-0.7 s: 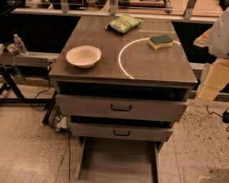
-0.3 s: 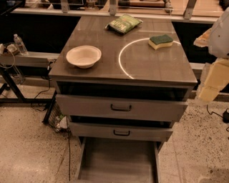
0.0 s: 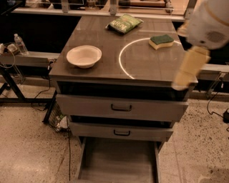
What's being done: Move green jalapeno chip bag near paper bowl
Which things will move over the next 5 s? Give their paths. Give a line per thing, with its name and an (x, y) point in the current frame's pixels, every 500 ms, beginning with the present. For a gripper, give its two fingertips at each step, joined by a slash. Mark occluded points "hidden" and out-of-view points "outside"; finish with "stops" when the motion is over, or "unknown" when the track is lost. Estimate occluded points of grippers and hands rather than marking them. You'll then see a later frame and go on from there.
robot gripper with yellow fingers: (179, 88)/(178, 83) (137, 56)/(138, 52) (117, 43)/(118, 39) (108, 40)/(109, 36) (99, 34)/(101, 31) (98, 30)/(99, 26) (96, 30)/(98, 26) (98, 28)/(100, 24) (102, 28)/(105, 23) (107, 29)/(110, 21) (111, 29)/(114, 22)

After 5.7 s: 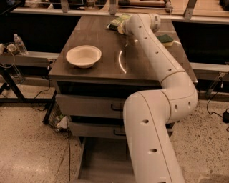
green jalapeno chip bag: (122, 23) (117, 23) (112, 23) (107, 29) (106, 36) (105, 42) (104, 44) (103, 45) stops
white paper bowl: (84, 56) (84, 56) (84, 56) (84, 56) (82, 58) (81, 59) (79, 60) stops
robot gripper with yellow fingers: (114, 28)/(116, 24) (110, 27)/(112, 23) (106, 25)/(108, 21) (102, 31)/(103, 27) (100, 39)/(101, 35) (99, 46)/(100, 41) (98, 49)/(99, 42) (99, 55)/(100, 42) (103, 53)/(104, 42) (114, 44)/(115, 38) (134, 28)/(136, 24)

